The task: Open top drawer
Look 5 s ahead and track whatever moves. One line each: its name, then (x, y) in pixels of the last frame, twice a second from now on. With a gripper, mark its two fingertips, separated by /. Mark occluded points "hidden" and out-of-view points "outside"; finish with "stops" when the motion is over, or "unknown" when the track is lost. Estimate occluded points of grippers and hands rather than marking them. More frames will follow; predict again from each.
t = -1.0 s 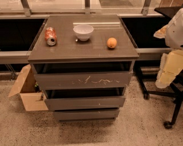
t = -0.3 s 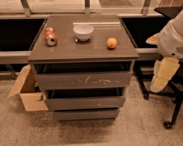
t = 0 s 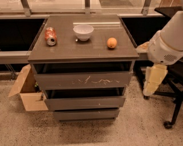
gray scratched drawer: (83, 75) (83, 75) (83, 75) (83, 75) (83, 75) (83, 75) (83, 75) (83, 76) (83, 80) (83, 84) (83, 84)
robot gripper: (137, 49)/(147, 94) (128, 59)/(139, 99) (125, 60)/(135, 100) (119, 66)/(129, 102) (115, 70)/(124, 104) (113, 70)/(121, 101) (111, 69)/(117, 99) (110, 72)/(113, 92) (110, 79)/(111, 85) (110, 86)/(112, 91) (110, 86)/(111, 91)

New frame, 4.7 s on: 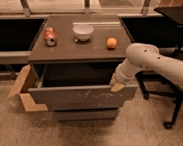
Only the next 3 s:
gray scratched drawer: (83, 84) (83, 85) (83, 85) (83, 85) (83, 86) (83, 86) (83, 87)
robot gripper: (110, 85)/(112, 90) (109, 86)/(111, 91) (109, 87)/(111, 92) (108, 86)/(110, 92) (108, 87)/(110, 96) (108, 88)/(111, 101) (108, 90)/(112, 106)

